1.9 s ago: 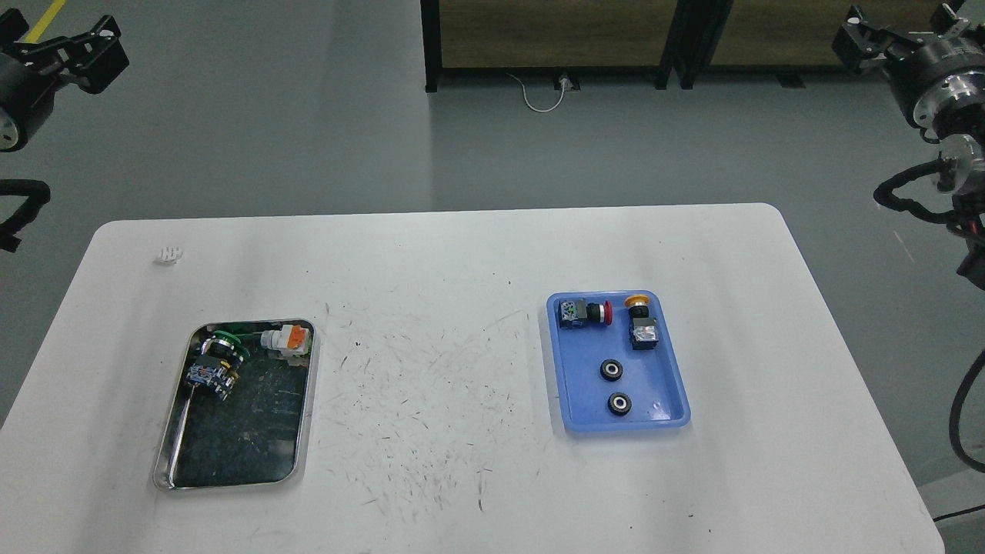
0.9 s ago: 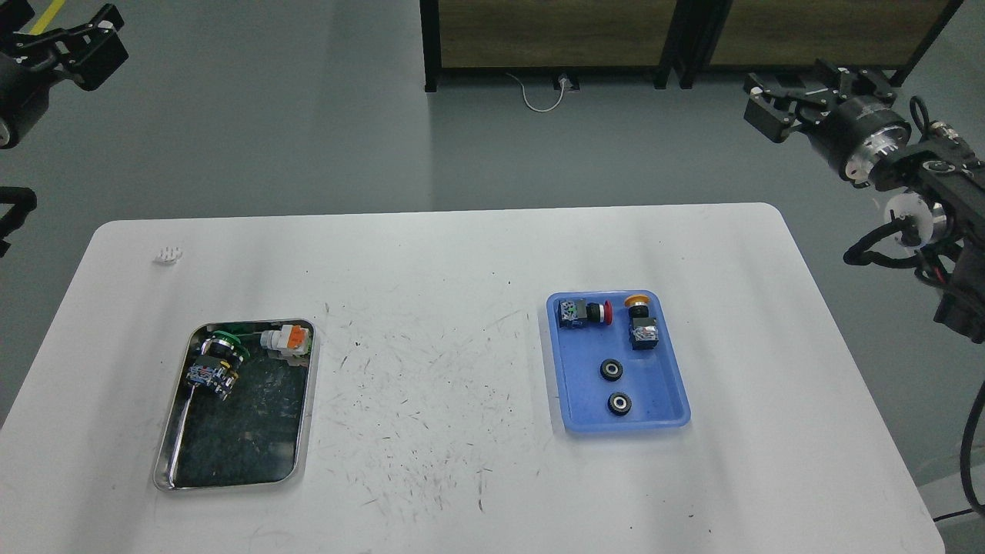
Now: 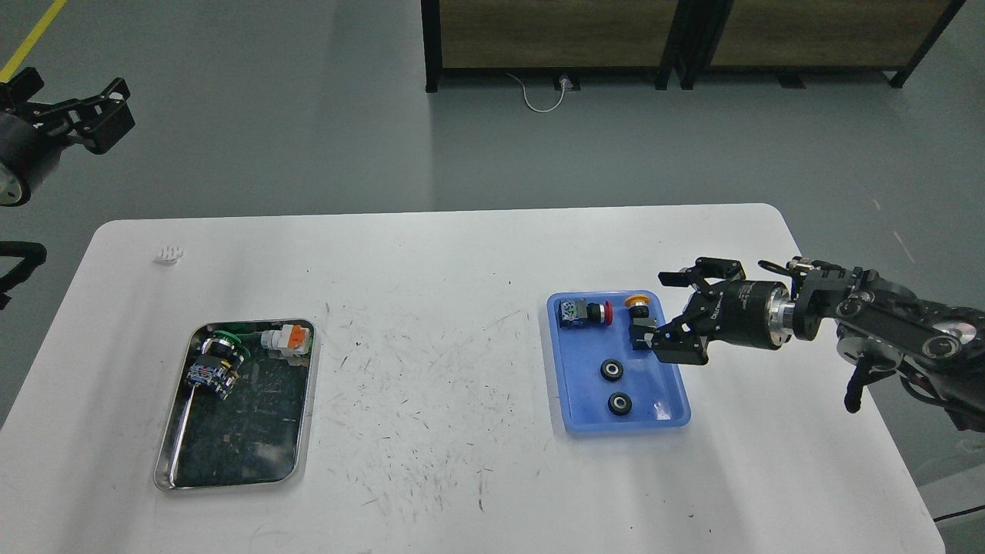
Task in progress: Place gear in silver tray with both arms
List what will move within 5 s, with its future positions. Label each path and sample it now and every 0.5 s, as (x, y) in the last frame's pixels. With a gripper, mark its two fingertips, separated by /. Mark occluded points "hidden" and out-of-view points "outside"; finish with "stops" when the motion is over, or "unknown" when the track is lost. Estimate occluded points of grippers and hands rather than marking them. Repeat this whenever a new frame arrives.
small black gear: (611, 369) (611, 369) (611, 369) (611, 369) (611, 369) (611, 369) (609, 373) (555, 383) (492, 401) (453, 417) (460, 420)
robot's right gripper: (641, 255)/(664, 298) (614, 331)/(645, 367) (600, 326)/(630, 361) (599, 328)/(627, 362) (595, 333)/(617, 359) (602, 337)/(619, 357) (604, 344)/(613, 355) (584, 322)/(592, 332) (475, 378)/(488, 386) (437, 387)/(456, 395) (436, 372)/(469, 386)

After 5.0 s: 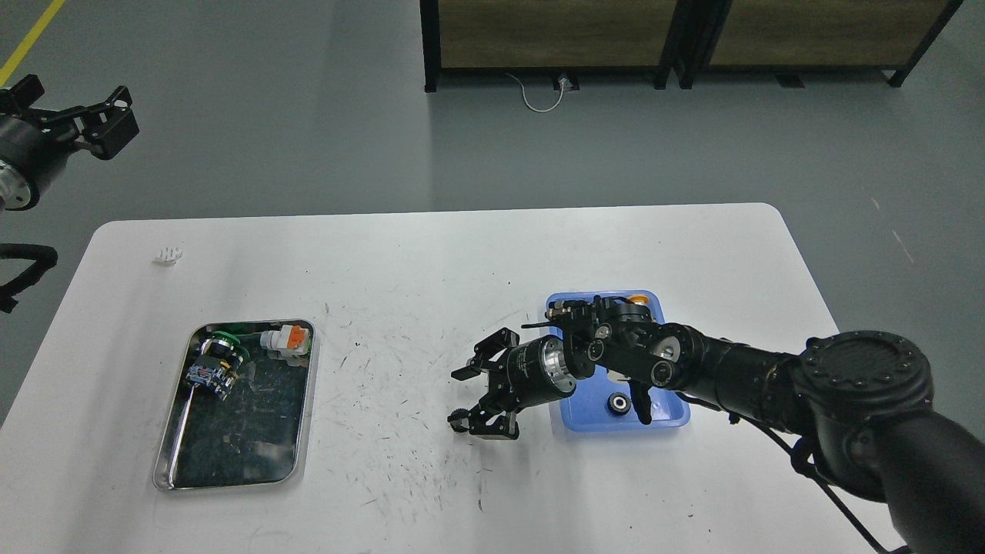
robot's left gripper: (78, 60)/(102, 130) (80, 86)/(98, 154) (249, 162)/(253, 218) (440, 305)/(423, 348) (482, 374)/(457, 408) (493, 393)/(467, 428) (479, 394)/(456, 425) (484, 403)/(465, 426) (478, 405)/(463, 423) (478, 406)/(468, 419) (479, 413)/(467, 428)
robot's right gripper: (436, 371)/(468, 385) (513, 224)/(538, 257) (679, 101)/(685, 149) (751, 68)/(750, 119) (758, 68)/(757, 120) (752, 72)/(752, 123) stops

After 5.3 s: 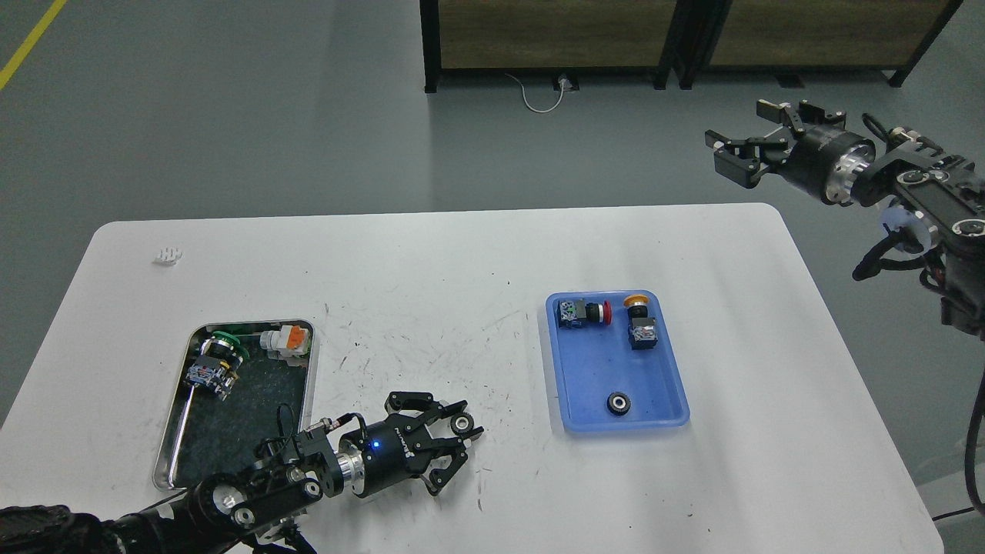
small black gear: (462, 425) (438, 387) (377, 350) (302, 356) (272, 389) (246, 417) (239, 434) stops
robot's left gripper: (477, 417)/(466, 430) (467, 404)/(458, 414) (387, 335)/(380, 347) (317, 347)/(310, 361) (290, 380)/(283, 394) (255, 404)/(246, 422) (247, 406)/(233, 437) (195, 305)/(184, 351) (181, 276)/(171, 324) (175, 270)/(166, 318) (175, 263)/(166, 311)
robot's right gripper: (750, 77)/(751, 128) (750, 76)/(751, 126) (754, 85)/(755, 135) (738, 98)/(741, 147) (683, 130)/(694, 174) (608, 195)/(630, 231) (586, 217)/(609, 251) (578, 269)/(606, 304) (618, 314)/(650, 348) (606, 352)/(639, 385) (603, 357)/(632, 386)

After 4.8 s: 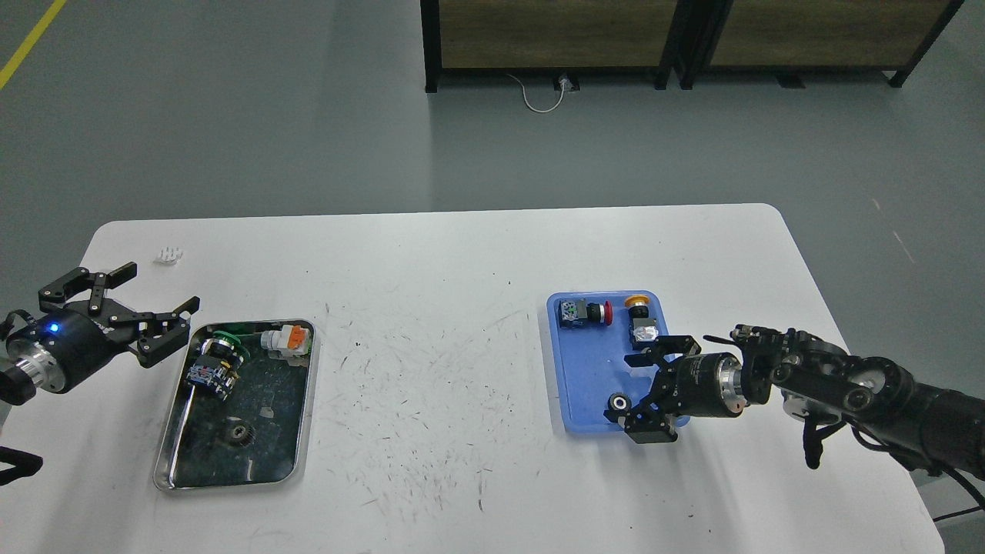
small black gear: (619, 403) (619, 403) (619, 403) (610, 377) (510, 380) (459, 420) stops
robot's left gripper: (175, 266)/(166, 314) (175, 264)/(165, 312) (175, 264)/(165, 312) (173, 265)/(163, 313) (171, 239)/(165, 290) (173, 233)/(167, 284) (173, 231)/(168, 283) (264, 225)/(258, 274) (405, 317)/(385, 356) (452, 375)/(426, 410) (472, 388)/(445, 422)
robot's right gripper: (603, 352)/(635, 385) (604, 361)/(626, 383) (608, 370)/(621, 383) (601, 349)/(612, 360) (492, 353)/(505, 362) (434, 393)/(457, 402) (436, 354)/(472, 370) (543, 181)/(565, 217) (740, 63)/(742, 114) (814, 30)/(806, 86) (810, 35)/(803, 91)

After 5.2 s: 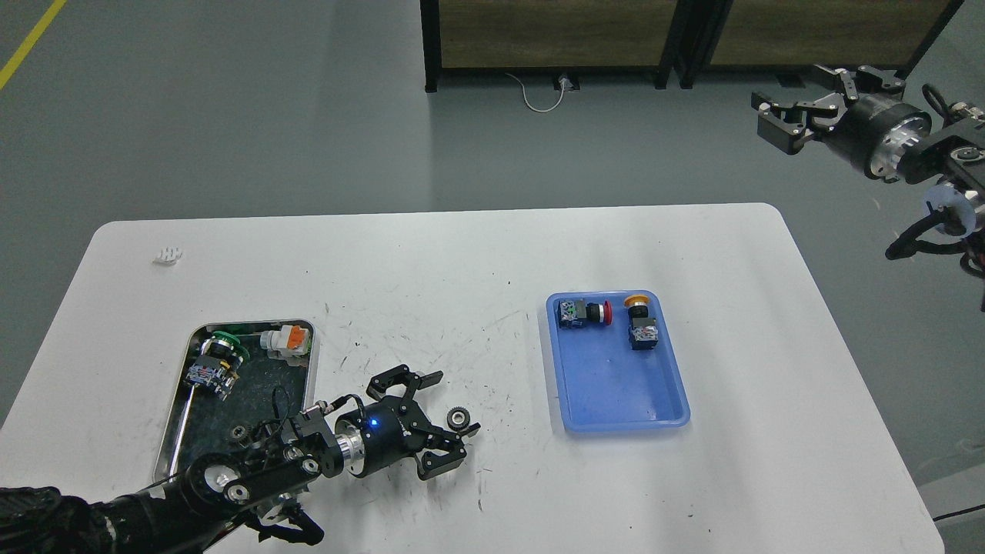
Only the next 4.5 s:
small black gear: (459, 419) (459, 419) (458, 417) (448, 414) (377, 401) (305, 388) (260, 385) (259, 394) stops
robot's left gripper: (472, 390)/(447, 421) (475, 405)/(455, 429) (470, 408)/(454, 427) (467, 414)/(462, 420) (409, 362)/(404, 370) (285, 352)/(280, 361) (269, 380)/(260, 395) (272, 370)/(255, 402) (184, 180)/(179, 233) (135, 26)/(148, 98)
robot's right gripper: (808, 38)/(801, 94) (804, 42)/(798, 98) (803, 42)/(797, 97) (802, 43)/(797, 98) (796, 51)/(792, 105) (760, 71)/(759, 122) (750, 73)/(750, 125) (740, 72)/(740, 124) (784, 29)/(776, 91) outside/(825, 61)

